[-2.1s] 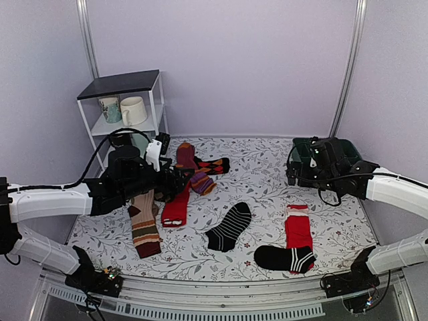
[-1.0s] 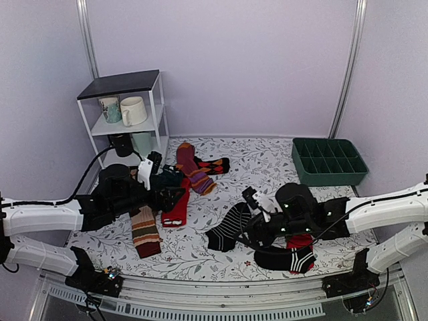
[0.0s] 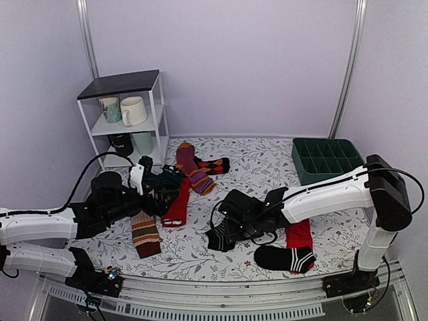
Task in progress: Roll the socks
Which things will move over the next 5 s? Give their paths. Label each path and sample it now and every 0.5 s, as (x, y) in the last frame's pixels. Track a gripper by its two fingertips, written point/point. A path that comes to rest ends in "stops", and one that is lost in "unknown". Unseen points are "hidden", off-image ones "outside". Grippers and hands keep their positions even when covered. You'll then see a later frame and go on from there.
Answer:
black sock with thin white stripes: (229, 227) (228, 227) (221, 225) (221, 225) (221, 225) (221, 225) (221, 225) (221, 225) (222, 224) stops
robot's left gripper: (159, 182)/(178, 192) (160, 182)/(179, 192) (158, 181)/(177, 192) (165, 186)/(183, 198) (180, 195)/(194, 207) (181, 194)/(194, 207) (180, 195)/(194, 207) (179, 195)/(193, 208) (185, 212)/(190, 224) (194, 227)/(196, 240) (213, 234)/(214, 246)
robot's right gripper: (227, 232)/(243, 230) (229, 230)/(244, 225) (222, 228)/(234, 217) (223, 226)/(235, 212) (208, 253)/(216, 242) (209, 247)/(216, 240) (211, 250)/(219, 242) (218, 244)/(218, 244) (224, 244)/(224, 244) (227, 246)/(227, 246) (227, 246)/(227, 246)

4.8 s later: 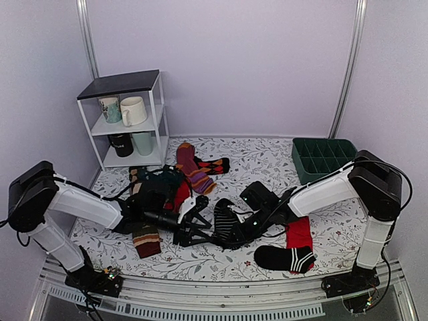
black sock with thin white stripes: (225, 225) (225, 225) (225, 226) (226, 227) (227, 227) (227, 229) (227, 230) (227, 231) (227, 233) (226, 234) (221, 235)
robot's left gripper: (212, 229)/(213, 241) (216, 238)/(217, 250) (218, 240)/(220, 252) (221, 236)/(223, 248) (219, 244)/(219, 257) (224, 238)/(223, 255) (225, 245)/(223, 258) (226, 247)/(226, 255) (227, 248)/(226, 254) (225, 253)/(225, 253) (221, 254)/(221, 254)
robot's right gripper: (227, 246)/(227, 246) (228, 247)/(228, 247) (229, 247)/(229, 247) (229, 248)/(229, 248) (230, 249)/(230, 249) (231, 251)/(231, 251) (232, 252)/(232, 252) (233, 253)/(233, 253) (234, 254)/(234, 254) (232, 252)/(235, 252) (235, 241)/(240, 238)

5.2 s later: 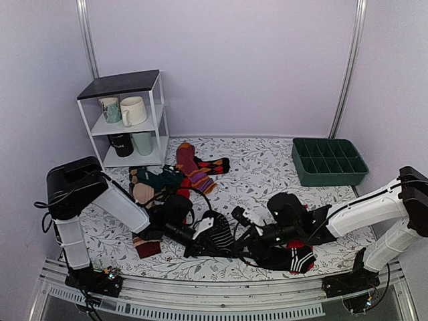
robot's left gripper: (220, 254)/(220, 254) (220, 254)/(220, 254) (219, 254)/(219, 254) (209, 240)/(210, 243) (213, 245)/(213, 253) (221, 243)/(221, 252) (223, 251)/(222, 260) (224, 254)/(224, 255) (223, 255)/(223, 255) (220, 258)/(220, 258) (219, 259)/(219, 259)
robot's right gripper: (233, 251)/(237, 243) (224, 256)/(227, 246) (226, 252)/(226, 252) (227, 251)/(227, 251) (226, 252)/(226, 252) (229, 254)/(229, 254) (230, 255)/(230, 255) (230, 255)/(230, 255) (227, 253)/(231, 252) (230, 246)/(232, 237) (229, 261)/(231, 250)

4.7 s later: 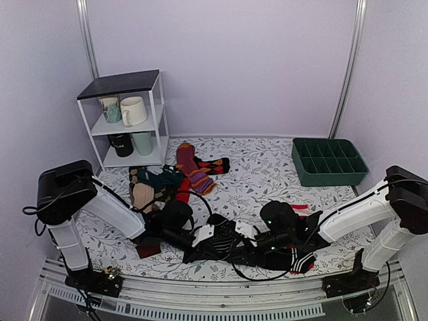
robot's left gripper: (219, 258)/(219, 258) (218, 259)/(218, 259) (218, 259)/(218, 259) (218, 259)/(218, 259) (218, 259)/(218, 259) (215, 252)/(215, 255) (212, 244)/(212, 252) (218, 249)/(218, 256) (218, 252)/(218, 254) (220, 256)/(220, 256) (221, 258)/(221, 258)
robot's right gripper: (228, 260)/(230, 250) (228, 258)/(230, 248) (224, 260)/(226, 248) (226, 267)/(227, 256) (228, 265)/(230, 255) (226, 259)/(226, 259) (227, 256)/(227, 256) (226, 257)/(226, 256) (226, 257)/(226, 257) (227, 256)/(230, 252) (234, 252)/(237, 240)

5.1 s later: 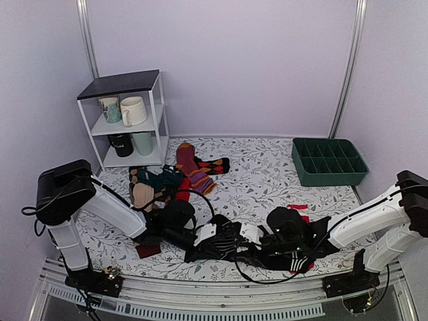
robot's left gripper: (221, 258)/(221, 258) (220, 258)/(220, 258) (220, 258)/(220, 258) (219, 258)/(219, 258) (220, 257)/(220, 257) (219, 257)/(219, 257) (219, 252)/(219, 255) (215, 236)/(215, 241) (215, 240)/(216, 246) (219, 248)/(219, 254) (220, 247)/(220, 253)
robot's right gripper: (231, 258)/(234, 245) (227, 256)/(230, 244) (224, 259)/(227, 250) (221, 255)/(222, 253) (226, 263)/(230, 252) (224, 258)/(226, 253) (227, 257)/(227, 257) (229, 253)/(229, 253) (233, 249)/(233, 249) stops

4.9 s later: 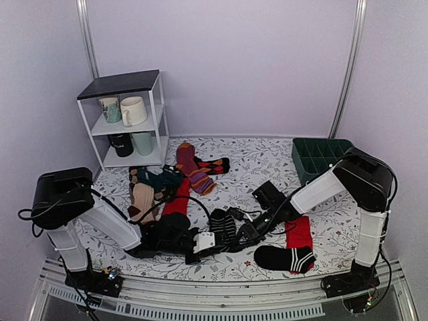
robot's left gripper: (219, 247)/(220, 253) (221, 249)/(221, 249) (222, 251)/(222, 251) (221, 254)/(221, 254) (220, 255)/(220, 255) (220, 255)/(220, 255) (219, 251)/(219, 253) (207, 234)/(208, 240) (210, 245)/(211, 251) (212, 243)/(213, 250) (213, 244)/(214, 255)
robot's right gripper: (234, 249)/(234, 249) (234, 249)/(234, 249) (236, 248)/(236, 248) (234, 248)/(237, 243) (230, 253)/(233, 241) (227, 259)/(230, 247) (225, 254)/(226, 253) (221, 252)/(222, 251) stops

